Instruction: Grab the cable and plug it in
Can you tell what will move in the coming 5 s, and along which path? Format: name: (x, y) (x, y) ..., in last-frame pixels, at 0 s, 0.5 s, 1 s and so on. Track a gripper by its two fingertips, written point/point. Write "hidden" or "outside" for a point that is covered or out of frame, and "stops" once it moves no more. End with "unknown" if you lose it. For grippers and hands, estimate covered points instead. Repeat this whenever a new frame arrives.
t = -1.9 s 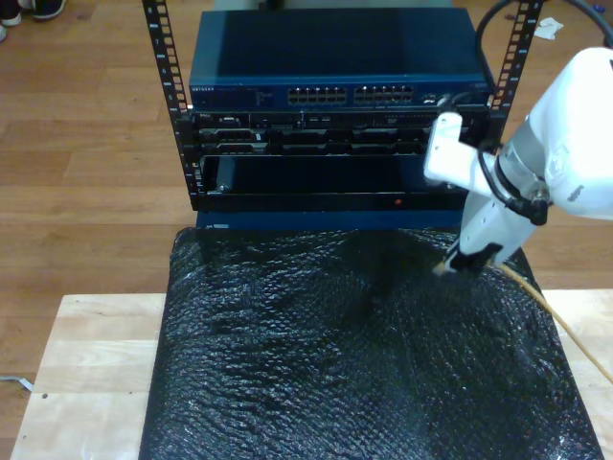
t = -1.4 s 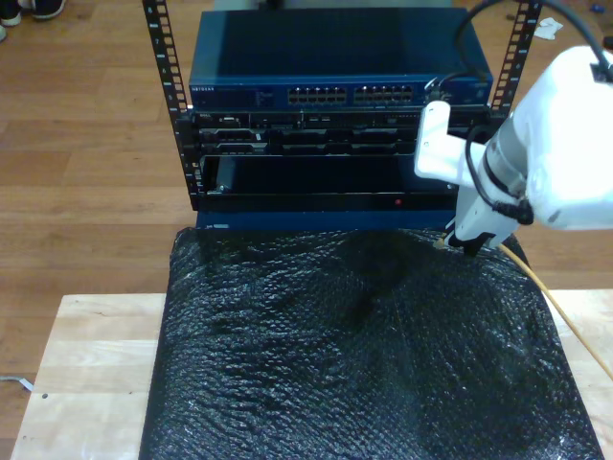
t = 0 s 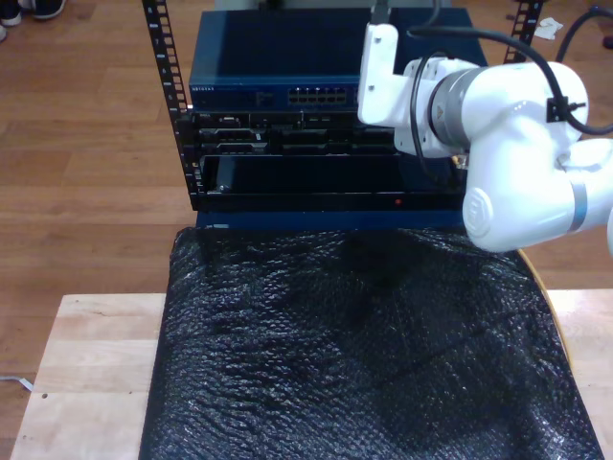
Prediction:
robot's right gripper: (400, 110)/(401, 103) (402, 112)/(403, 105) (409, 107)/(410, 99) (415, 111)/(416, 104) (420, 123)/(420, 116) (418, 108)/(418, 100) (417, 95)/(418, 87) (427, 98)/(429, 92) (434, 108)/(435, 102) (434, 116)/(436, 110) (428, 115)/(430, 110)

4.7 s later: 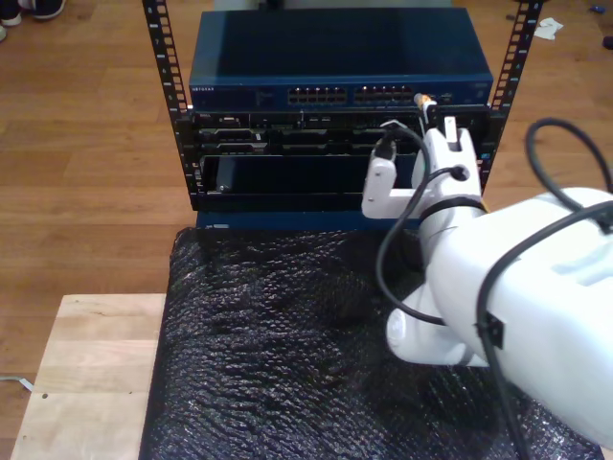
robot's right gripper: (432, 118)/(433, 113) (426, 118)/(427, 113) (422, 116)/(423, 111) (415, 111)/(416, 106) (422, 114)/(422, 109) (420, 108)/(421, 103) (422, 111)/(423, 106) (412, 113)/(413, 108) stops

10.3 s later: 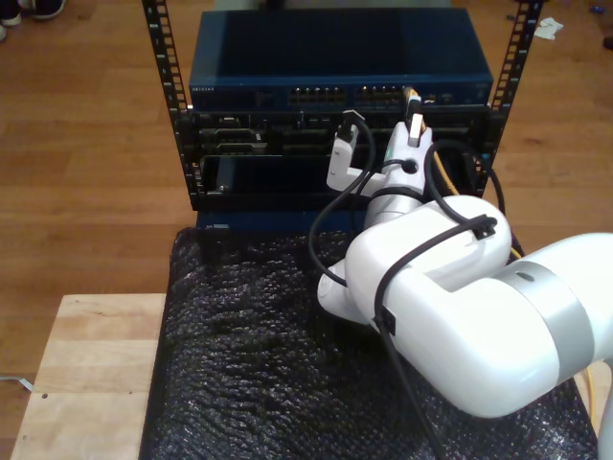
robot's right gripper: (417, 109)/(418, 105) (417, 109)/(418, 105) (413, 112)/(414, 108) (413, 110)/(414, 105) (412, 106)/(413, 102) (411, 105)/(412, 101) (411, 106)/(412, 102) (399, 105)/(403, 92) (409, 107)/(416, 83) (432, 97)/(437, 49) (480, 122)/(476, 67)

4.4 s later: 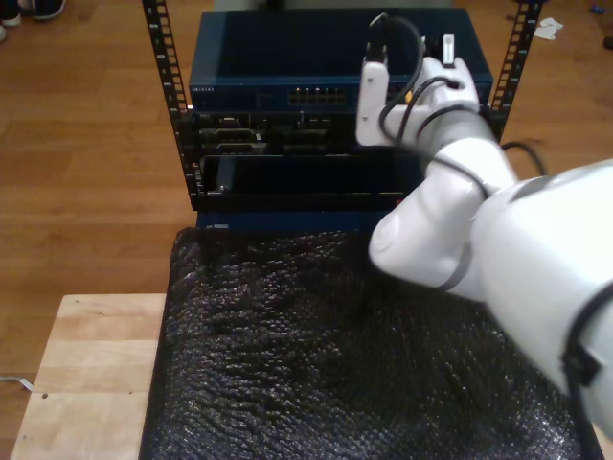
robot's right gripper: (426, 97)/(432, 51) (468, 114)/(465, 60) (581, 188)/(567, 126) outside outside outside outside outside outside outside outside

